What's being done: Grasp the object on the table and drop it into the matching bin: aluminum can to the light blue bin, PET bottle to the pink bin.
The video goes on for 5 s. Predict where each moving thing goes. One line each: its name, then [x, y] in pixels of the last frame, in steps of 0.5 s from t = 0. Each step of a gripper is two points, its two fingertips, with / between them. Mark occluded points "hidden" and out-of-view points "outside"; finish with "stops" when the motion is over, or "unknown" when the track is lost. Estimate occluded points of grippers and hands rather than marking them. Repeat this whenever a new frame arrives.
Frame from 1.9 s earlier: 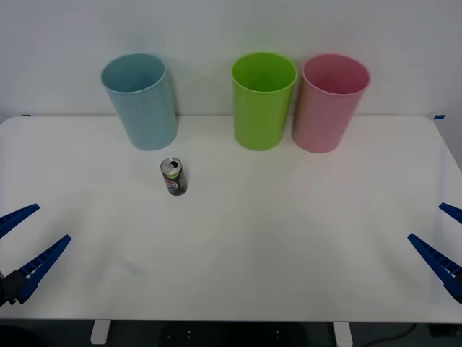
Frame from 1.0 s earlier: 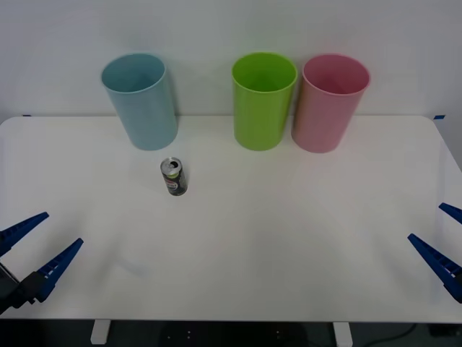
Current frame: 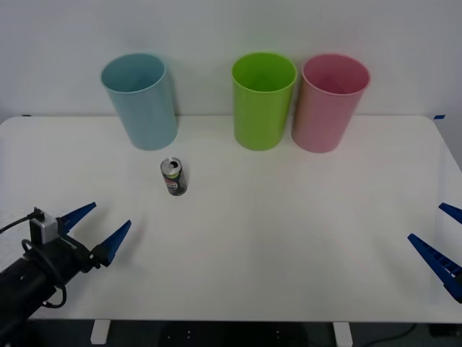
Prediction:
black aluminum soda can: [174, 176] [174, 176] [174, 176] [174, 176] [174, 176] [174, 176] [174, 176] [173, 175] [169, 171] [164, 166] [149, 153]
robot's left gripper: [126, 221]/[94, 205] [148, 209]/[115, 195] [165, 201]/[132, 189] [176, 193]/[143, 182] [183, 185]/[151, 176] [189, 178]/[156, 171] [194, 177]/[161, 169] [186, 175]/[169, 171] [182, 172]/[180, 171] [173, 164]/[171, 164] [154, 148]/[152, 148]

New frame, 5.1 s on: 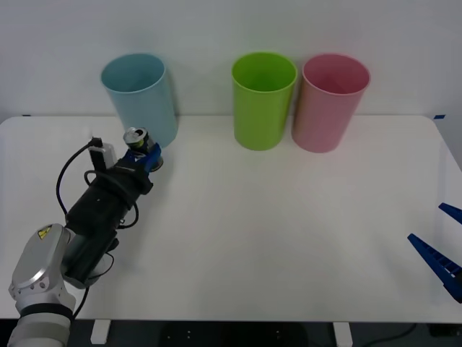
black aluminum soda can: [144, 150] [131, 120] [107, 89] [109, 61] [117, 47] [123, 39] [126, 33] [129, 43] [144, 83] hidden hidden
robot's left gripper: [151, 143]/[149, 142] [139, 113]/[136, 113] [112, 82]/[110, 82] [116, 49]/[114, 50] [128, 41]/[126, 41] [133, 32]/[131, 32] [131, 29]/[129, 29] [135, 29]/[126, 29] [149, 29]/[111, 29] [150, 32]/[114, 35] [140, 48]/[106, 52]

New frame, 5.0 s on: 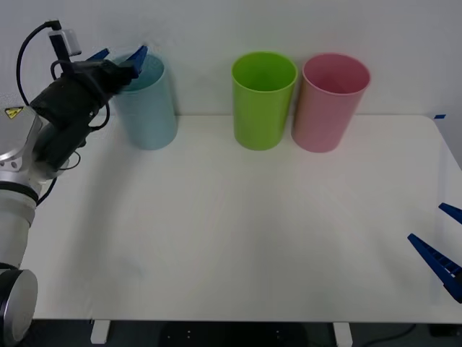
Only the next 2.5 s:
robot's left gripper: [140, 48]/[106, 52] [116, 95]/[83, 89] [110, 140]/[80, 125] [99, 175]/[73, 149] [83, 202]/[55, 171] [78, 211]/[50, 181]

